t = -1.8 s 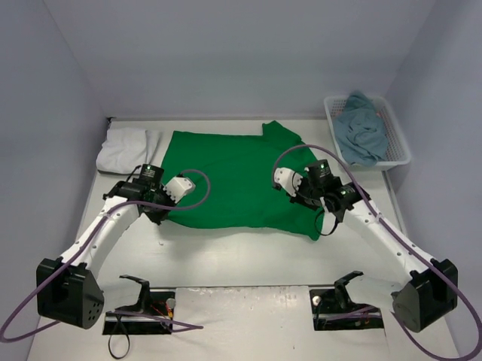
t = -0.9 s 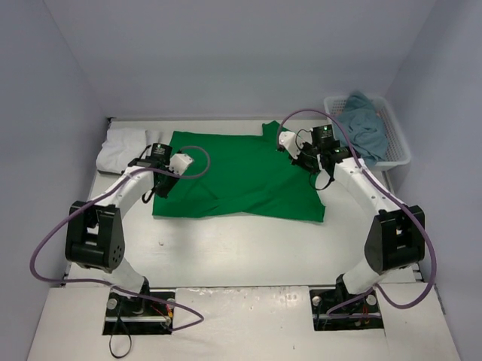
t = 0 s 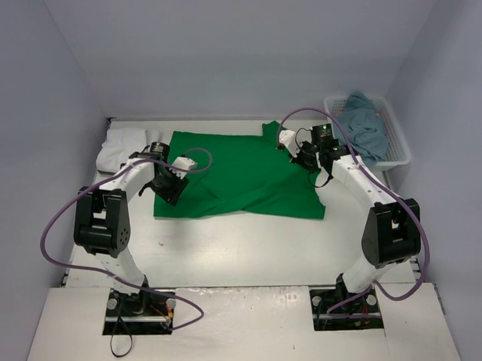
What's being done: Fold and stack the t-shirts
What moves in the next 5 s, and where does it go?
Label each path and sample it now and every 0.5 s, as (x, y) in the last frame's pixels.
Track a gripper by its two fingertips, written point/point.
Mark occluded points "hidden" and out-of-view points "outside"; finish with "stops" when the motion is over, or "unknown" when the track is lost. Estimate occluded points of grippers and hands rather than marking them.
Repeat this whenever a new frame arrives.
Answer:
robot's left gripper: (168, 200)/(174, 205) (171, 208)/(173, 209) (170, 205)/(170, 205) (167, 198)/(171, 202) (165, 204)/(170, 207) (168, 208)/(169, 209) (167, 207)/(167, 207) (166, 193)/(166, 193) (165, 185)/(165, 185) (160, 174)/(160, 174) (165, 173)/(165, 173)
robot's right gripper: (302, 163)/(302, 163) (302, 163)/(302, 163) (302, 164)/(302, 164) (301, 165)/(301, 165) (301, 166)/(301, 166) (301, 166)/(301, 166) (301, 166)/(301, 166) (301, 165)/(301, 165) (298, 154)/(298, 154) (296, 148)/(296, 148) (295, 148)/(295, 148)

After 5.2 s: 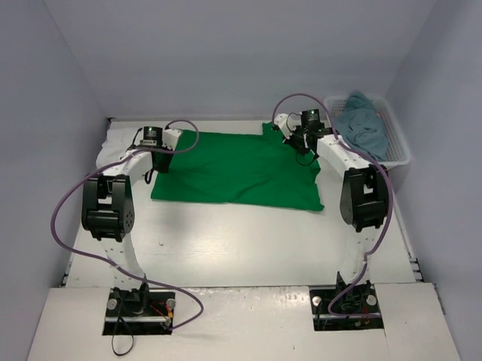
green t-shirt: (241, 168) (240, 165) (240, 163) (240, 162) (240, 162) (240, 162) (241, 172) (243, 181) stops
robot's left gripper: (165, 169)/(165, 169) (164, 162)/(164, 162) (166, 156)/(166, 156) (161, 156)/(171, 159) (171, 145)/(175, 146) (185, 158)/(185, 158) (183, 167)/(183, 167) (186, 181)/(186, 181) (179, 163)/(186, 167) (179, 147)/(186, 151) (179, 148)/(186, 151)
robot's right gripper: (297, 147)/(297, 147) (298, 144)/(298, 144) (297, 148)/(297, 148) (298, 150)/(304, 142) (295, 128)/(295, 128) (275, 160)/(275, 160) (279, 178)/(279, 178) (288, 194)/(288, 194) (291, 161)/(296, 155) (282, 148)/(289, 142) (280, 143)/(287, 138)

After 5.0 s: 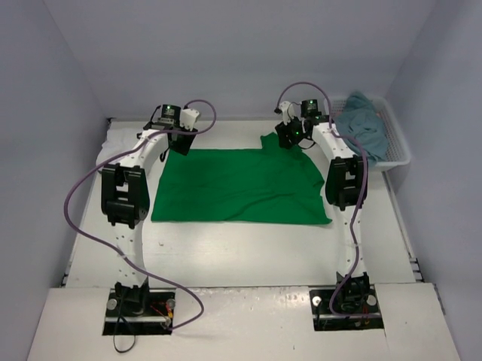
robot's left gripper: (179, 148)/(186, 152) (178, 146)/(186, 150) (177, 147)/(184, 150) (179, 151)/(186, 155) (177, 139)/(188, 145) (175, 146)/(186, 151) (174, 150)/(185, 154) (169, 146)/(180, 150) (167, 143)/(179, 146) (172, 149)/(183, 152) (176, 152)/(180, 153)
robot's right gripper: (280, 144)/(287, 138) (280, 139)/(287, 133) (280, 140)/(283, 137) (281, 140)/(281, 140) (282, 142)/(282, 142) (282, 143)/(282, 143) (281, 145)/(281, 145) (281, 146)/(281, 146) stops

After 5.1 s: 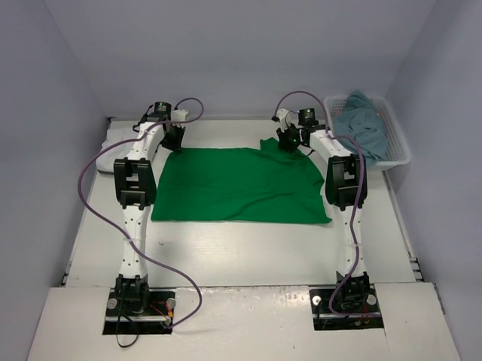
green t-shirt: (244, 184) (244, 184) (244, 184) (244, 184) (242, 183) (242, 183) (242, 186) (241, 193) (241, 199) stops
robot's left gripper: (178, 153)/(179, 153) (179, 153)/(179, 153) (179, 154)/(179, 154) (179, 152)/(179, 152) (177, 145)/(177, 145) (179, 152)/(179, 152) (177, 153)/(177, 153) (177, 171)/(177, 171) (174, 187)/(174, 187) (172, 194)/(172, 194) (167, 210)/(172, 213)
robot's right gripper: (278, 148)/(278, 148) (281, 148)/(281, 148) (285, 146)/(285, 146) (285, 145)/(285, 145) (286, 150)/(286, 150) (285, 136)/(285, 136) (282, 149)/(282, 149) (285, 166)/(285, 166) (280, 193)/(280, 192) stops

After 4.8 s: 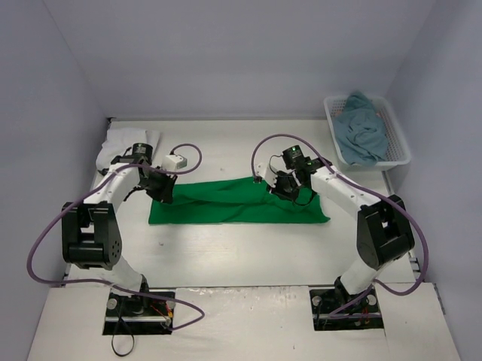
green t-shirt: (241, 202) (241, 202) (241, 202) (241, 202) (241, 202) (241, 202) (239, 200) (232, 194) (225, 193) stops
robot's left gripper: (171, 203)/(171, 203) (165, 211)/(170, 215) (163, 199)/(166, 201) (164, 194)/(168, 196) (164, 198)/(168, 200) (168, 202)/(169, 202) (169, 203)/(170, 203) (166, 216)/(167, 216) (172, 248)/(172, 248) (176, 229)/(177, 229) (180, 218)/(180, 218)
robot's right gripper: (281, 198)/(281, 197) (280, 196)/(281, 195) (281, 198)/(281, 197) (281, 198)/(281, 198) (281, 200)/(281, 200) (285, 191)/(285, 191) (286, 195)/(286, 195) (275, 167)/(275, 167) (259, 146)/(259, 146) (264, 152)/(264, 151) (268, 159)/(268, 159)

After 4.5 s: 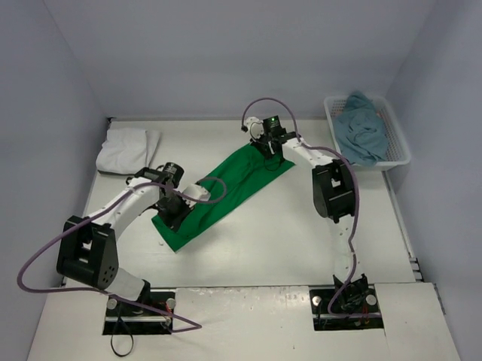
green t-shirt: (224, 194) (223, 193) (222, 191) (221, 189) (224, 182) (226, 185) (227, 186) (227, 186) (232, 188) (240, 192) (242, 193)
robot's left gripper: (176, 232)/(176, 232) (180, 218)/(180, 218) (187, 206)/(187, 206) (185, 223)/(185, 223) (193, 238)/(193, 238) (206, 193)/(206, 193) (148, 164)/(148, 164) (122, 170)/(122, 170) (127, 178)/(127, 178) (128, 178)/(128, 178) (135, 184)/(135, 184)
robot's right gripper: (263, 152)/(263, 152) (268, 156)/(268, 156) (268, 174)/(268, 174) (261, 166)/(261, 166) (253, 157)/(254, 156) (262, 160)/(266, 156) (219, 197)/(219, 197) (208, 230)/(208, 230) (213, 234)/(213, 234) (253, 232)/(253, 232) (269, 212)/(270, 212)

